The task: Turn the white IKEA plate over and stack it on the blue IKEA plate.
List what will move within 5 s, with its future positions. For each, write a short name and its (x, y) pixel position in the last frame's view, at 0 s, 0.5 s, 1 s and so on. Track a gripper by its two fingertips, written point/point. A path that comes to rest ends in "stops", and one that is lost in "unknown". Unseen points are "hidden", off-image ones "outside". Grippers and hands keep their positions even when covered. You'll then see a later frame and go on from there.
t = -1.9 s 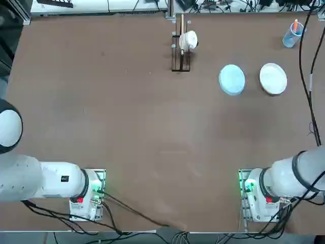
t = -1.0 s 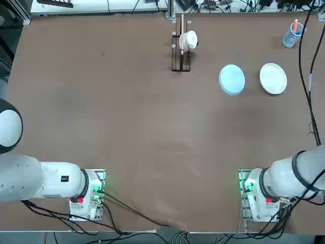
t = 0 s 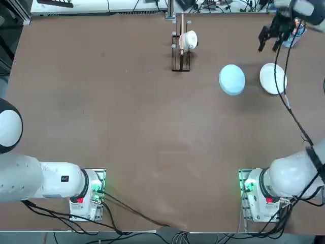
white plate: (273, 78) (273, 78) (273, 78) (274, 79) (273, 80) (272, 66) (261, 59) (239, 57) (218, 55) (212, 63) (216, 68)
right gripper: (259, 51)/(274, 51) (257, 66)/(271, 66) (254, 82)/(267, 81) (256, 84)/(263, 84) (258, 83)/(261, 83) (259, 65)/(262, 64) (251, 54)/(254, 53) (235, 50)/(238, 50) (219, 46)/(221, 48) (216, 55)/(218, 56) (222, 62)/(223, 64)

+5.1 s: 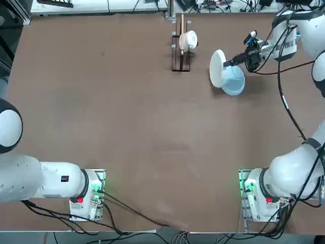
white plate: (218, 69) (223, 73) (226, 74) (229, 73) (231, 74) (230, 75) stops
right gripper: (223, 64)/(225, 65) (232, 71)/(233, 73) (235, 73)/(236, 75) (239, 73)/(241, 75) (243, 73)/(246, 75) (247, 73)/(251, 75) (255, 70)/(259, 72) (260, 61)/(265, 63) (255, 53)/(263, 55) (240, 61)/(251, 64) (237, 70)/(248, 72)

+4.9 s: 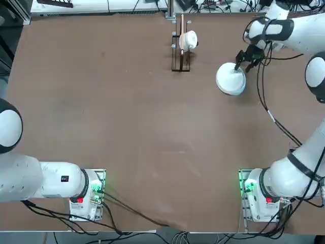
right gripper: (236, 70)/(247, 72) (240, 72)/(251, 74) (242, 74)/(254, 75) (241, 74)/(254, 75) (240, 73)/(253, 74) (239, 72)/(252, 73) (239, 73)/(251, 74) (240, 75)/(252, 75) (246, 76)/(258, 76) (251, 60)/(264, 60) (263, 35)/(278, 35)

